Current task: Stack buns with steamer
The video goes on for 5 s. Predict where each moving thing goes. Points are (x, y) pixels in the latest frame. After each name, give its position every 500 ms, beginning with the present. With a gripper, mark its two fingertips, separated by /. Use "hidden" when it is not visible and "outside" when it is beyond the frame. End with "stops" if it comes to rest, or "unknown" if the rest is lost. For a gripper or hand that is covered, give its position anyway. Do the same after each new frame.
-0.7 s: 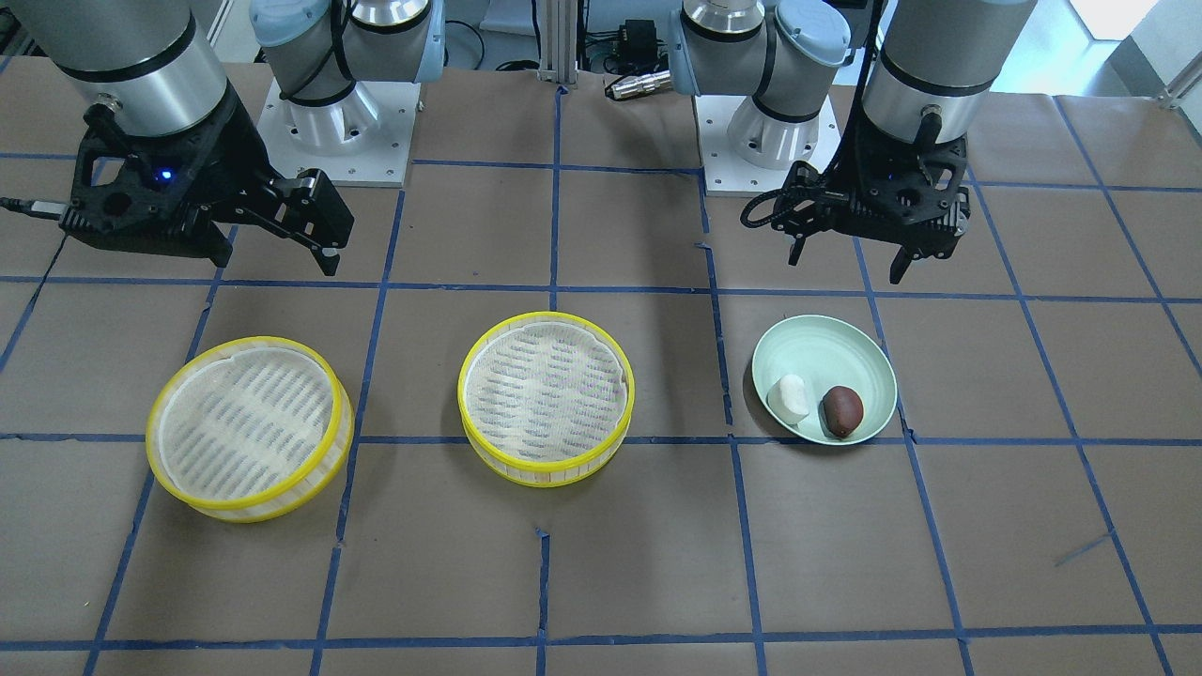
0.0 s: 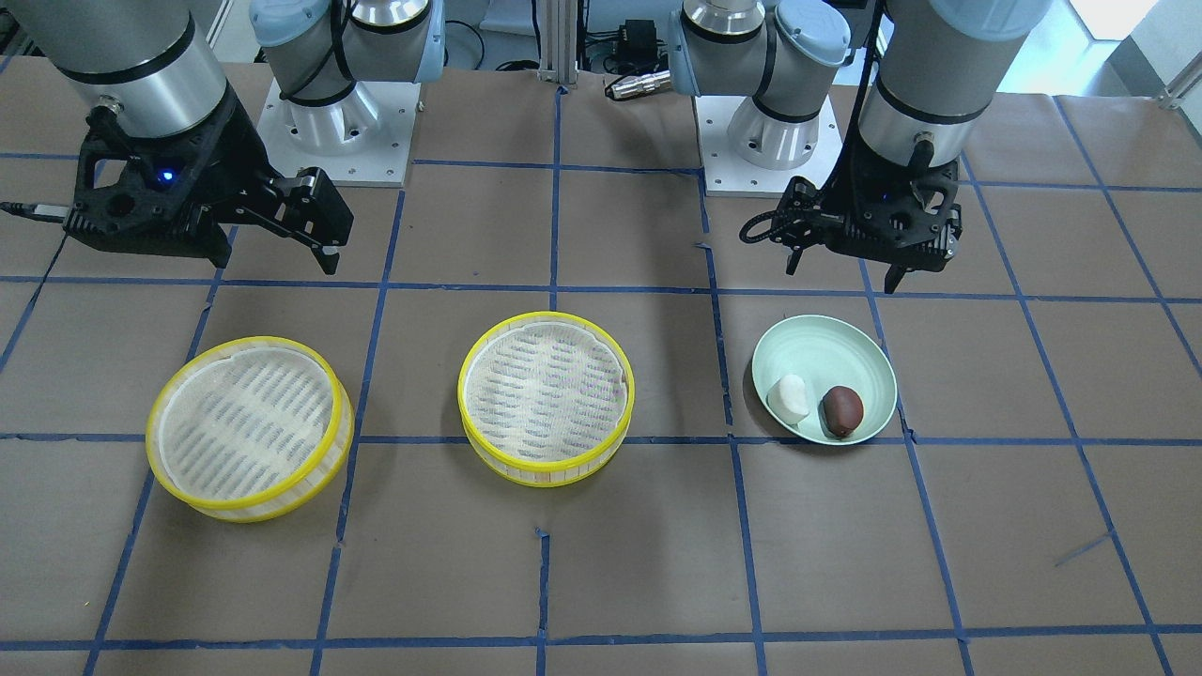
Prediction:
yellow-rimmed steamer tray: (250, 426) (250, 426) (250, 426) (250, 426) (250, 426) (248, 426) (240, 425) (236, 414) (248, 402) (368, 404) (455, 401)
white bun: (791, 396) (791, 396) (791, 396) (791, 396) (791, 396) (776, 394) (708, 386) (636, 387) (574, 389) stops
robot's left gripper: (881, 302)/(796, 285) (861, 374)/(790, 365) (835, 386)/(770, 383) (821, 382)/(760, 381) (800, 381)/(769, 381) (787, 381)/(782, 381) (706, 362)/(702, 362) (591, 341)/(580, 341) (597, 373)/(539, 370) (743, 393)/(669, 381) (841, 395)/(773, 382)
robot's right gripper: (330, 267)/(233, 262) (292, 288)/(200, 285) (201, 355)/(123, 357) (182, 421)/(117, 422) (191, 435)/(139, 436) (173, 435)/(167, 436) (161, 429)/(155, 429) (143, 407)/(136, 408) (151, 406)/(144, 407) (251, 411)/(244, 412) (409, 400)/(403, 400)

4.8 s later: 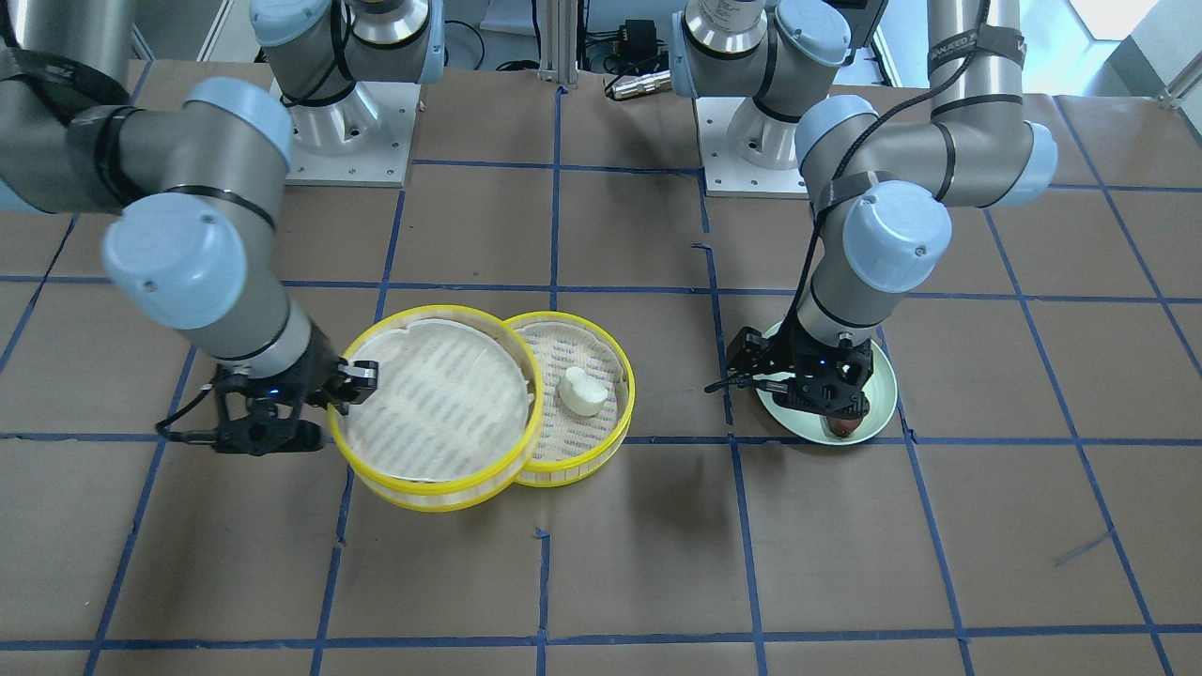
yellow-rimmed steamer tray: (436, 406) (479, 396) (523, 386) (547, 380) stops
brown bun: (843, 409) (846, 412) (848, 415) (855, 410) (848, 395) (803, 379) (726, 368) (632, 359) (566, 346) (501, 332) (501, 332)
robot's left gripper: (808, 395)/(739, 381) (862, 398)/(798, 387) (853, 393)/(817, 388) (859, 393)/(853, 393) (860, 368)/(853, 368) (812, 355)/(806, 355) (710, 341)/(704, 341) (626, 334)/(614, 334) (637, 341)/(580, 342) (783, 331)/(701, 317) (909, 213)/(820, 206)
robot's right gripper: (342, 406)/(336, 406) (450, 392)/(444, 392) (457, 384)/(451, 384) (458, 381)/(452, 381) (462, 378)/(456, 378) (470, 376)/(449, 377) (468, 370)/(395, 371) (386, 274)/(298, 268) (357, 248)/(265, 242) (357, 245)/(264, 243) (345, 247)/(249, 244)

